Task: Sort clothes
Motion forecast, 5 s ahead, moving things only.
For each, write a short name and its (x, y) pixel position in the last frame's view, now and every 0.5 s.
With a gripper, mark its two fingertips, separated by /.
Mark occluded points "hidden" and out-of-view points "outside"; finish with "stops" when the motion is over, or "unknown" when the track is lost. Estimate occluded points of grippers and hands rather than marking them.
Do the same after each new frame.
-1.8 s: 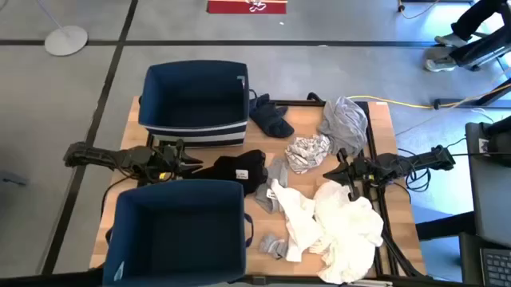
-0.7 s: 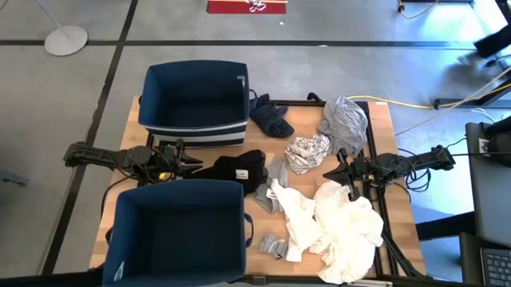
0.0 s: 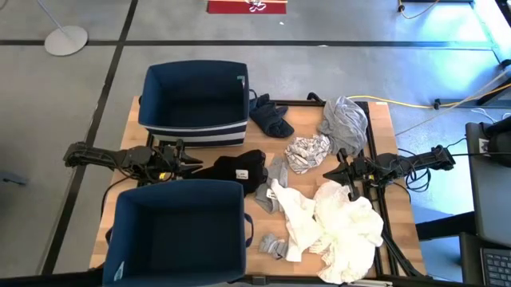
patterned white cloth: (307, 153) (307, 153) (307, 153) (307, 153) (307, 153) (307, 153) (307, 153) (307, 153) (307, 150) (303, 144) (285, 120)
left gripper: (203, 162)/(203, 166) (203, 162)/(203, 166) (202, 161)/(202, 165) (201, 156)/(200, 160) (198, 153)/(198, 157) stops
right gripper: (323, 175)/(323, 177) (322, 173)/(323, 175) (324, 165)/(324, 167) (327, 148)/(326, 151) (321, 139)/(318, 147) (312, 141)/(307, 157) (308, 145)/(305, 162) (305, 150)/(303, 161) (302, 142)/(300, 149) (297, 129)/(295, 134) (288, 103)/(286, 108)

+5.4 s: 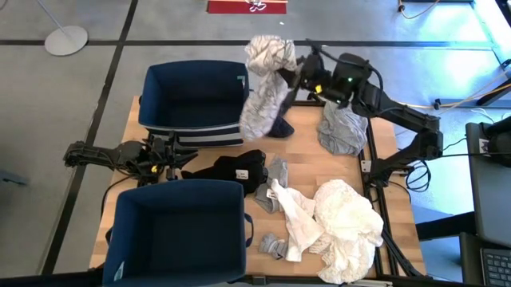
patterned white cloth: (267, 84) (248, 73) (238, 57) (242, 54) (229, 85) (233, 99) (229, 105) (220, 113) stops
right gripper: (279, 69)/(276, 73) (257, 60)/(255, 65) (244, 46)/(241, 51) (243, 35)/(240, 40) (226, 60)/(224, 64) (232, 73)/(229, 82) (242, 73)/(236, 90) (261, 89)/(257, 106) (282, 130)/(279, 148) (294, 161)/(294, 180) (296, 178)/(298, 196)

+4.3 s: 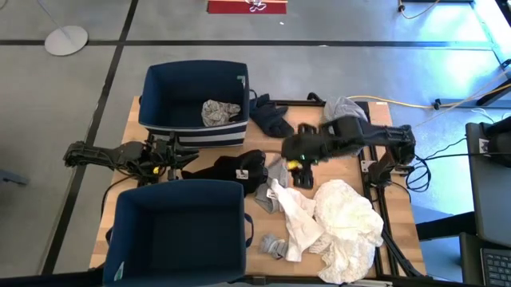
white sock: (299, 220) (299, 220) (299, 220) (299, 220) (299, 213) (301, 208) (298, 189) (285, 146) (267, 103) (236, 82) (224, 95)
right gripper: (294, 155)/(293, 173) (295, 171)/(296, 189) (296, 188)/(300, 206) (298, 204)/(303, 222) (302, 206)/(303, 211) (304, 202)/(305, 207) (304, 181)/(305, 185) (295, 139)/(294, 143) (281, 98)/(279, 102) (255, 79)/(254, 84) (237, 90)/(235, 96)

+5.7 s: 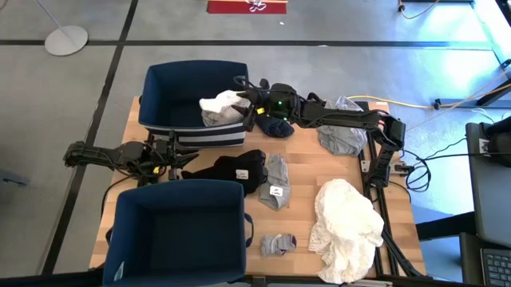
cream lace garment: (347, 230) (347, 230) (347, 230) (347, 230) (347, 230) (343, 225) (337, 217) (331, 209) stops
right gripper: (236, 93)/(232, 106) (260, 101)/(255, 115) (284, 142)/(282, 159) (301, 167)/(303, 185) (316, 187)/(321, 204) (321, 193)/(327, 208) (320, 190)/(324, 201) (318, 187)/(320, 194) (315, 177)/(320, 193) (316, 179)/(322, 196) (317, 183)/(322, 197)

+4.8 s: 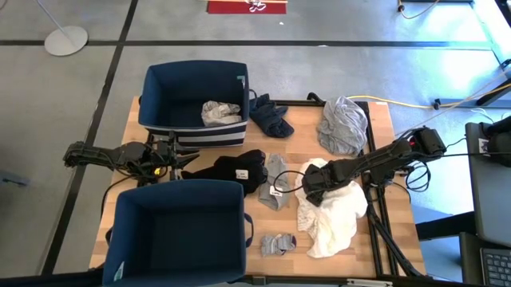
cream lace garment: (331, 209) (327, 206) (324, 205) (324, 202) (320, 185) (305, 145) (279, 100) (256, 77) (240, 76) (224, 76) (225, 85)
right gripper: (319, 183)/(324, 199) (314, 184)/(318, 193) (312, 184)/(316, 195) (313, 185)/(316, 193) (311, 169)/(312, 175) (299, 131)/(299, 137) (283, 86)/(282, 92) (267, 58)/(265, 64) (246, 55)/(244, 61) (225, 53)/(223, 58) (229, 62)/(225, 71)

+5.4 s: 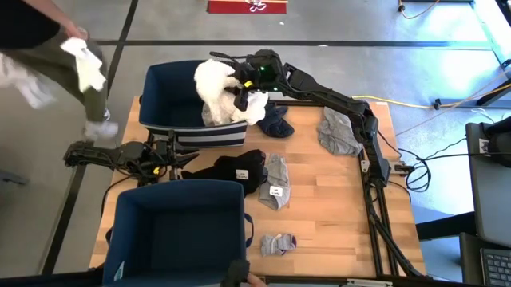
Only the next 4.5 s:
cream lace garment: (227, 93) (218, 104) stops
gray shirt: (343, 127) (343, 127) (343, 127) (343, 127) (343, 127) (344, 128) (343, 129) (341, 130) (337, 132) (329, 140)
right gripper: (232, 70)/(227, 82) (260, 78)/(254, 95) (287, 89)/(280, 105) (306, 98)/(298, 113) (326, 107)/(318, 121) (341, 112)/(332, 125) (345, 115)/(336, 128) (339, 119)/(333, 126) (331, 122)/(327, 128) (322, 131)/(318, 136)

